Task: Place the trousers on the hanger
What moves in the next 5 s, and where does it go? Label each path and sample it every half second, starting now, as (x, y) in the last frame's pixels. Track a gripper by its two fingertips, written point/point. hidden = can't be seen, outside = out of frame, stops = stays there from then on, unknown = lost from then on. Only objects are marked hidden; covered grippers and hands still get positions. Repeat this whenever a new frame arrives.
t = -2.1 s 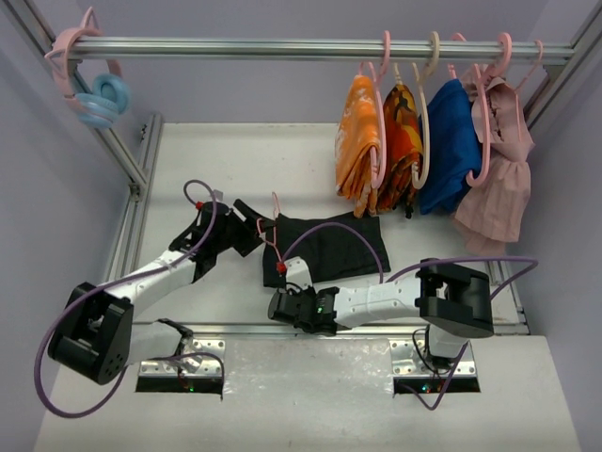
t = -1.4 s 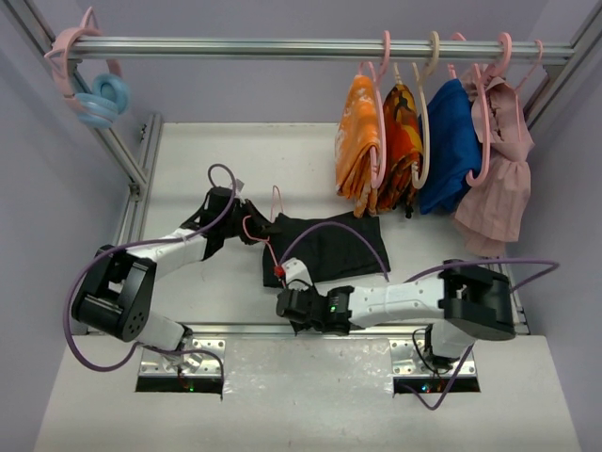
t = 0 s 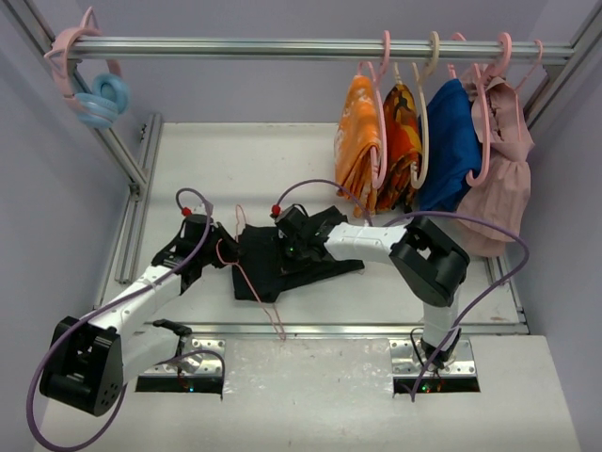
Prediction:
black folded trousers: (293, 255) (299, 255) (310, 248) (313, 251) (302, 257) (291, 258) (308, 246) (306, 256) (287, 266) stops
thin pink wire hanger: (253, 268) (255, 267) (260, 264) (261, 267) (255, 268) (249, 266) (260, 262) (256, 262) (241, 271) stops
robot's left gripper: (244, 251)/(244, 251) (246, 251)/(246, 251) (251, 250)/(251, 250) (255, 252)/(255, 252) (229, 249)/(229, 249) (239, 252)/(239, 252) (245, 250)/(245, 250) (241, 249)/(241, 249) (229, 254)/(229, 254) stops
robot's right gripper: (277, 275)/(277, 275) (276, 257)/(276, 257) (324, 231)/(324, 231) (349, 234)/(349, 234) (290, 273)/(290, 273) (274, 239)/(274, 239) (335, 216)/(335, 216) (346, 233)/(346, 233) (323, 255)/(334, 248) (317, 259)/(317, 259) (346, 280)/(346, 280)

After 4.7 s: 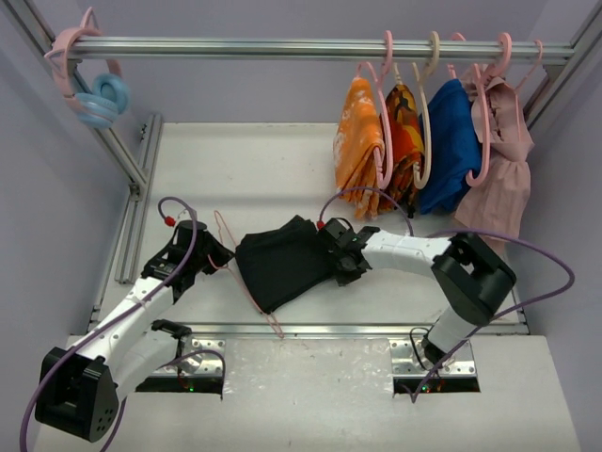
black folded trousers: (286, 266) (286, 266) (287, 265) (288, 263) (288, 261) (286, 265) (284, 266) (283, 266) (283, 266) (279, 265) (275, 253)
thin pink wire hanger: (241, 271) (241, 271) (241, 271) (242, 271) (245, 274) (243, 276) (242, 278) (244, 280) (245, 281) (246, 280) (244, 259)
robot's left gripper: (231, 254)/(231, 254) (231, 254)/(231, 254) (232, 254)/(232, 254) (233, 254)/(233, 254) (234, 258)/(234, 258) (237, 260)/(237, 260) (236, 260)/(236, 260) (234, 262)/(235, 262) (216, 274)/(240, 256) (186, 253)/(204, 224) (152, 225)/(172, 195)
robot's right gripper: (342, 281)/(342, 281) (331, 267)/(331, 267) (328, 270)/(328, 270) (315, 243)/(315, 243) (307, 223)/(307, 223) (287, 225)/(304, 215) (265, 324)/(275, 312) (245, 329)/(245, 329) (247, 325)/(247, 325) (251, 320)/(251, 320) (246, 311)/(246, 311)

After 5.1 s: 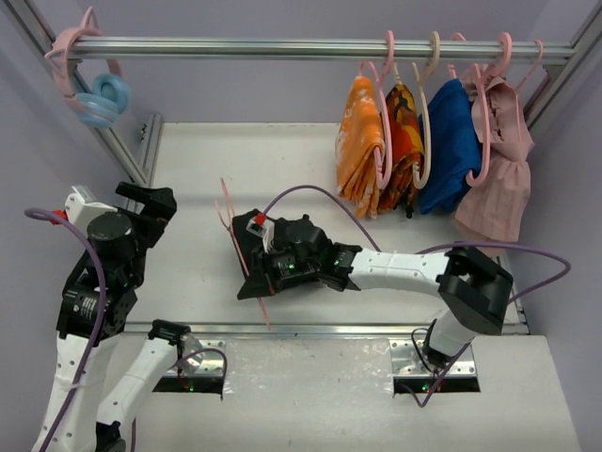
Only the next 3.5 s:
black folded trousers: (275, 249) (259, 224) (294, 166) (271, 163) (279, 156) (291, 151) (291, 153) (285, 153)
thin pink wire hanger: (243, 250) (252, 197) (277, 128) (275, 114) stops
robot's left gripper: (148, 218)/(171, 191) (158, 228)/(188, 209) (160, 234)/(191, 218) (162, 233)/(193, 217) (162, 232)/(194, 217) (163, 232)/(196, 217) (151, 227)/(186, 213) (147, 230)/(183, 217)
robot's right gripper: (238, 297)/(238, 297) (246, 231)/(246, 231) (260, 154)/(260, 154) (256, 140)/(256, 140) (253, 145)/(259, 147) (250, 182)/(278, 176) (327, 235)/(359, 219) (396, 252)/(435, 243)

